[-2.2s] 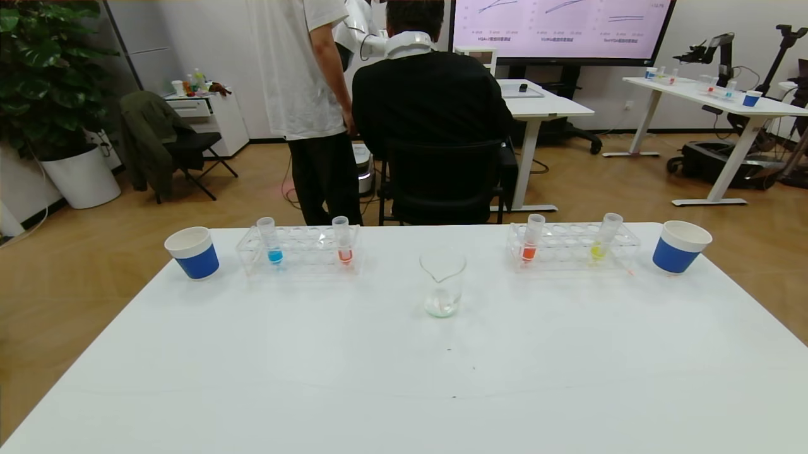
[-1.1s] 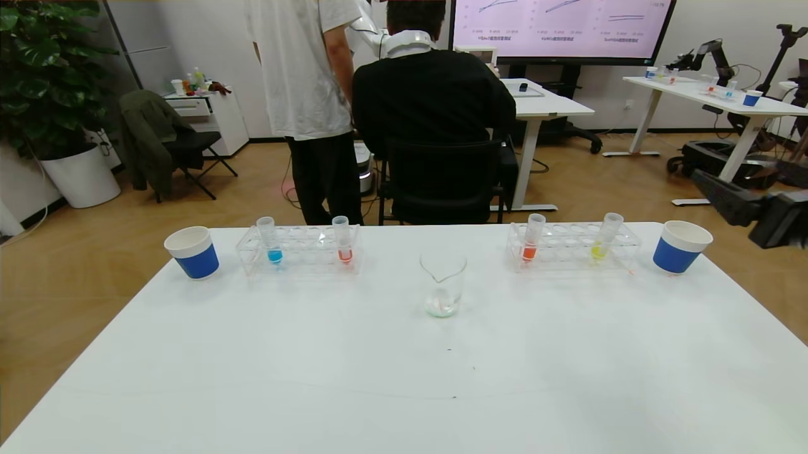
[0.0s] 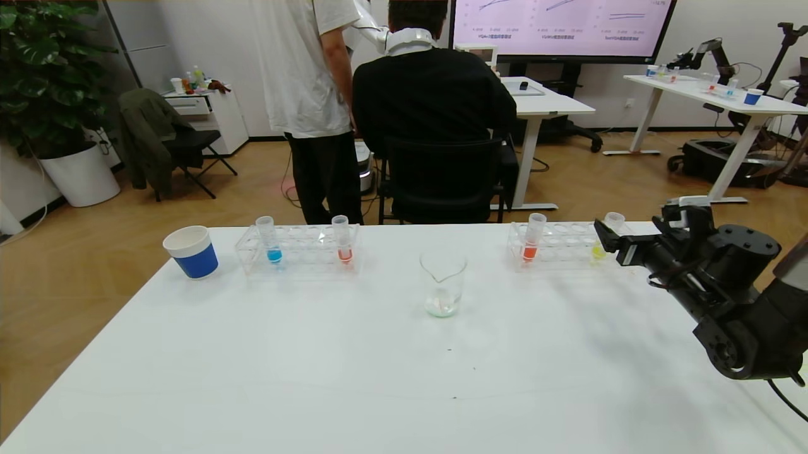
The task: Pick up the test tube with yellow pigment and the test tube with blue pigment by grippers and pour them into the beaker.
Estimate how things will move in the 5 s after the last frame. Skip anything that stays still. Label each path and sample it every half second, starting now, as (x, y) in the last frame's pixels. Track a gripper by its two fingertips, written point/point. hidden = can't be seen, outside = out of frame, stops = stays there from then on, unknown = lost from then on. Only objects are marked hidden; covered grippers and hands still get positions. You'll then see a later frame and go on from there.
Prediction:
test tube with yellow pigment: (606, 237) (606, 237) (606, 237) (607, 237) (609, 231) (615, 215) (602, 196) (542, 178) (485, 173) (464, 191) (462, 211)
right gripper: (596, 222)/(654, 218) (588, 223)/(642, 220) (579, 217)/(631, 214) (587, 217)/(626, 218) (599, 211)/(627, 216) (605, 195)/(636, 200) (591, 176)/(623, 180) (527, 159)/(560, 160) (467, 162)/(499, 156) (444, 190)/(467, 175) (442, 218)/(452, 195)

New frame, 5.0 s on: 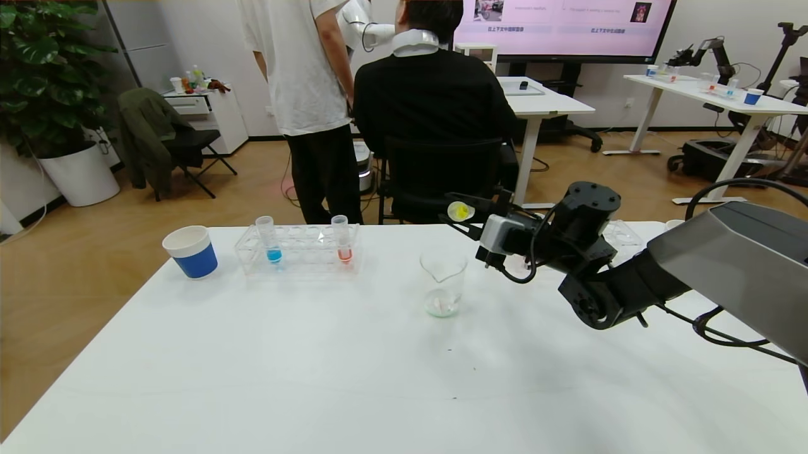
test tube with yellow pigment: (462, 211) (458, 212) (454, 213) (457, 216) (458, 217) (458, 217) (459, 211) (460, 201) (461, 192) (504, 161) (573, 172)
right gripper: (442, 218)/(452, 195) (437, 222)/(443, 199) (433, 224)/(437, 203) (437, 227)/(439, 208) (438, 229)/(441, 211) (438, 230)/(441, 212) (439, 222)/(443, 204) (440, 210)/(446, 189) (442, 197)/(449, 175) (484, 151)/(513, 141) (554, 155)/(589, 152)

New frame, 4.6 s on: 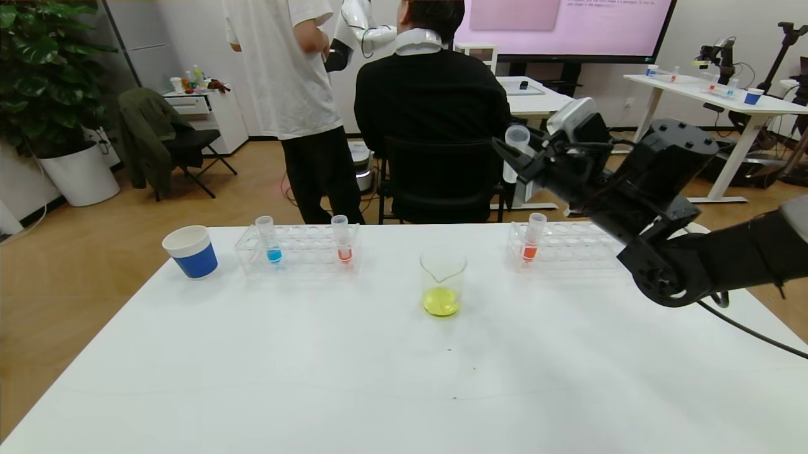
test tube with yellow pigment: (514, 154) (587, 177) (657, 194) (705, 194) (709, 206) (701, 213) (689, 224) (678, 236) stops
right gripper: (494, 141)/(528, 134) (569, 159)/(604, 156) (639, 171)/(676, 172) (689, 171)/(725, 174) (697, 182)/(729, 187) (691, 187)/(725, 192) (679, 190)/(725, 195) (667, 192)/(725, 197) (616, 153)/(686, 153) (639, 110)/(710, 110) outside

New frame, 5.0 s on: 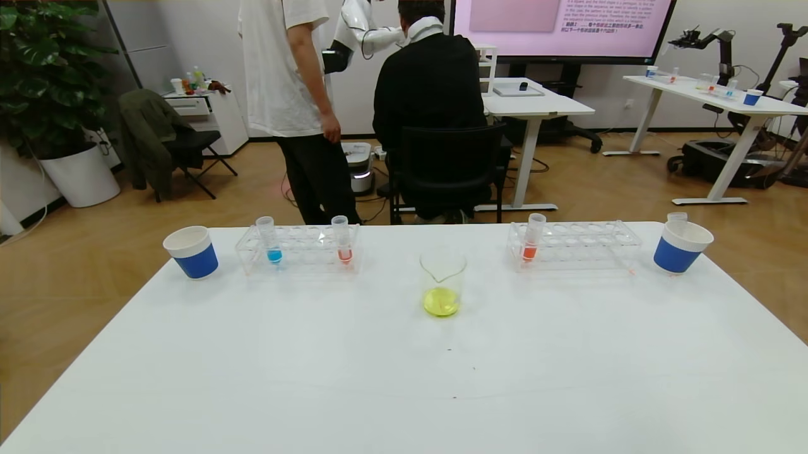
left gripper: outside outside outside outside outside (0, 255)/(18, 255) (109, 221)/(161, 223) (196, 225)/(261, 228) (225, 243)/(281, 243) (236, 228)/(288, 227) (243, 224)/(290, 222)

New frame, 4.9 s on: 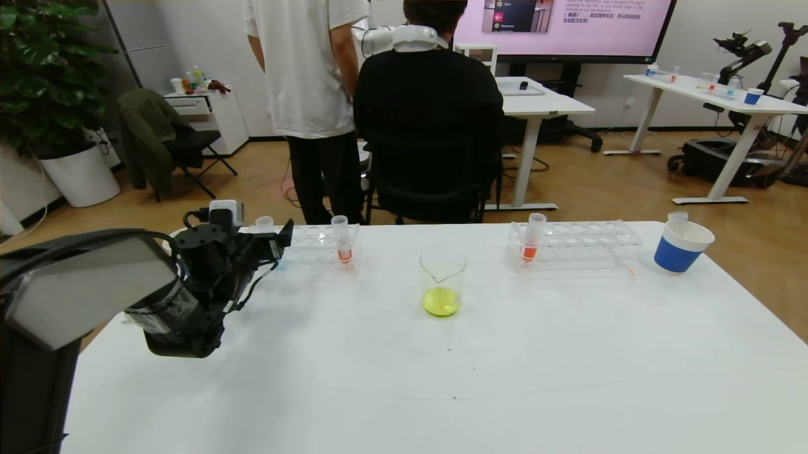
test tube with blue pigment: (270, 241) (269, 241) (264, 225) (259, 208) (314, 183) (372, 158) (400, 174) (420, 189) (430, 207) (427, 212) (422, 214)
left gripper: (241, 223)/(292, 222) (253, 227)/(277, 223) (249, 210)/(272, 207) (244, 192)/(268, 189) (298, 166)/(325, 167) (357, 140)/(387, 145) (395, 155)/(421, 168) (425, 172)/(439, 193) (440, 193)/(443, 217) (443, 203)/(437, 227) (439, 207)/(431, 231)

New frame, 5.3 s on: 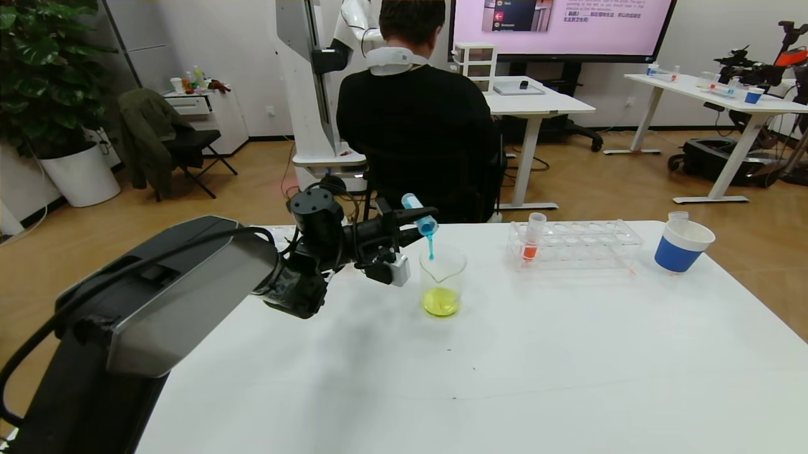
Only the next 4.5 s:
test tube with blue pigment: (419, 214) (418, 213) (423, 213) (425, 213) (419, 181) (389, 163) (356, 160) (258, 153) (173, 179) (166, 197)
left gripper: (437, 209)/(428, 232) (436, 211)/(427, 232) (442, 213)/(429, 233) (445, 215)/(432, 234) (434, 170)/(428, 195) (388, 143)/(410, 159) (343, 141)/(370, 144) (240, 132)/(268, 130) (152, 161)/(178, 156) (146, 182)/(173, 178)

